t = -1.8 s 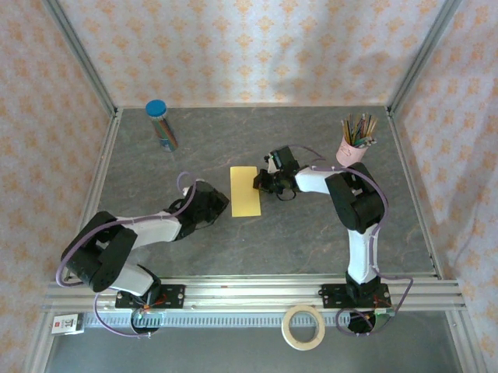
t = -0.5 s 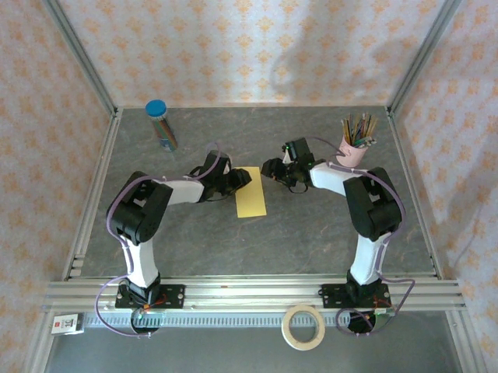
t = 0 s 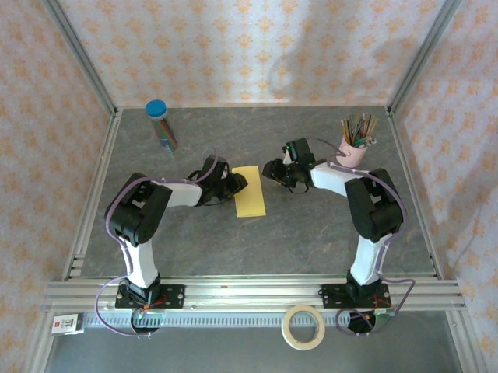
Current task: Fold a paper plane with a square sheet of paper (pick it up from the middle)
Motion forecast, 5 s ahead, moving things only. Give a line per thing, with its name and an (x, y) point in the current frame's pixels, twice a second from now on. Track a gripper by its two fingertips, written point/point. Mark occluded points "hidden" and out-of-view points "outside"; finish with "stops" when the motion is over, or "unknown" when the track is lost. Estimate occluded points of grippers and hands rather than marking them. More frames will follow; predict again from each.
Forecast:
robot's right gripper: (264, 174)/(272, 178) (266, 202)/(272, 205) (261, 207)/(265, 209) (260, 207)/(262, 209) (264, 208)/(264, 208) (269, 211)/(269, 211) (265, 209)/(265, 209) (253, 203)/(253, 203) stops

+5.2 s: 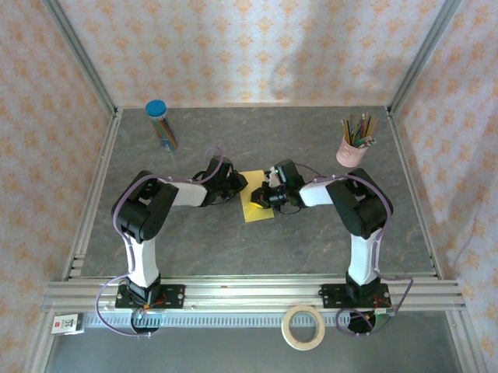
robot's left gripper: (244, 185)/(246, 183) (246, 185)/(248, 184) (243, 194)/(245, 193) (244, 202)/(246, 200) (243, 192)/(245, 191) (241, 192)/(243, 191) (239, 184)/(239, 183) (246, 192)/(246, 192) (244, 198)/(244, 198) stops
robot's right gripper: (249, 202)/(249, 202) (249, 202)/(249, 202) (250, 202)/(250, 202) (250, 202)/(250, 202) (249, 201)/(250, 201) (247, 198)/(250, 201) (248, 199)/(250, 201) (250, 201)/(250, 201) (250, 201)/(250, 201) (254, 195)/(255, 196) (258, 195)/(258, 195)

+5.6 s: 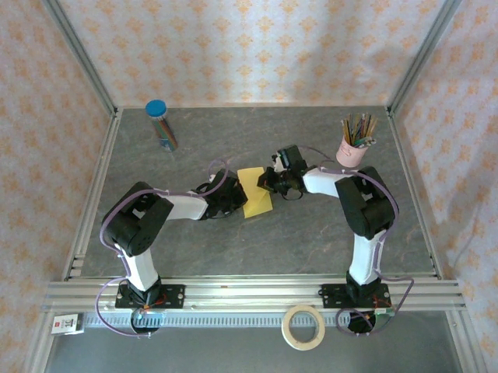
robot's left gripper: (244, 199)/(244, 199) (244, 198)/(244, 198) (245, 198)/(245, 198) (246, 198)/(246, 198) (244, 197)/(246, 196) (254, 201)/(255, 200) (256, 202)/(256, 202) (255, 204)/(255, 204) (250, 207)/(251, 207) (241, 215)/(241, 215) (249, 201)/(249, 201)
robot's right gripper: (258, 186)/(258, 186) (262, 189)/(263, 189) (264, 183)/(265, 183) (258, 196)/(258, 196) stops

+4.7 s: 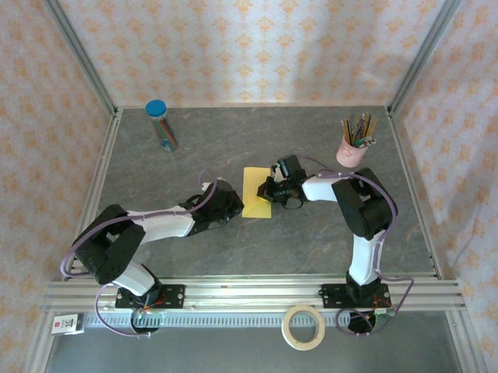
robot's left gripper: (241, 204)/(241, 204) (249, 204)/(249, 204) (249, 206)/(249, 206) (249, 206)/(249, 206) (248, 207)/(248, 207) (250, 195)/(256, 192) (247, 198)/(252, 194) (245, 200)/(249, 197) stops
robot's right gripper: (259, 197)/(259, 197) (258, 196)/(258, 196) (256, 194)/(257, 194) (255, 200)/(255, 200) (272, 184)/(272, 185) (274, 183)/(280, 187) (266, 189)/(272, 195) (263, 191)/(268, 196) stops

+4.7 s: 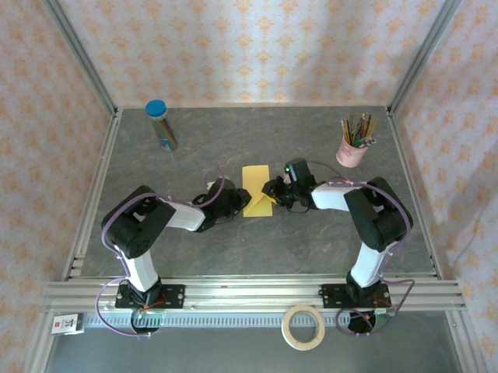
yellow sheet of paper: (257, 191) (257, 191) (257, 189) (255, 180) (245, 160) (240, 155) (242, 155) (242, 156) (231, 156) (211, 150) (232, 178)
robot's left gripper: (245, 200)/(249, 196) (245, 200)/(249, 196) (245, 199)/(249, 195) (225, 188)/(234, 176) (224, 176)/(235, 164) (234, 168)/(240, 161) (235, 164)/(238, 161) (236, 164)/(237, 163) (223, 163)/(224, 162) (211, 160)/(212, 160) (236, 184)/(238, 184)
robot's right gripper: (263, 192)/(267, 196) (259, 196)/(263, 199) (255, 196)/(257, 197) (255, 185)/(256, 185) (246, 159)/(246, 159) (243, 160)/(244, 160) (245, 160)/(245, 160) (248, 158)/(251, 161) (270, 151)/(277, 157) (284, 150)/(294, 157) (304, 151)/(315, 159)

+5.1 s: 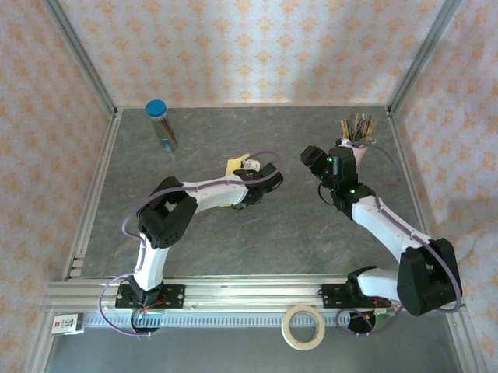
yellow sheet of paper: (236, 182) (239, 185) (240, 186) (240, 187) (241, 189) (245, 189) stops
robot's left gripper: (238, 187)/(242, 187) (234, 180)/(252, 178) (197, 192)/(220, 180) (198, 195)/(219, 181) (204, 197)/(224, 184) (216, 206)/(232, 192) (226, 208)/(235, 200) (229, 209)/(236, 203) (230, 209)/(235, 204) (235, 209)/(239, 205) (239, 198)/(242, 195)
robot's right gripper: (306, 151)/(318, 160) (300, 156)/(308, 162) (252, 184)/(253, 184) (244, 201)/(245, 202) (247, 202)/(248, 202) (252, 205)/(253, 205) (255, 208)/(256, 209) (253, 202)/(254, 203) stops

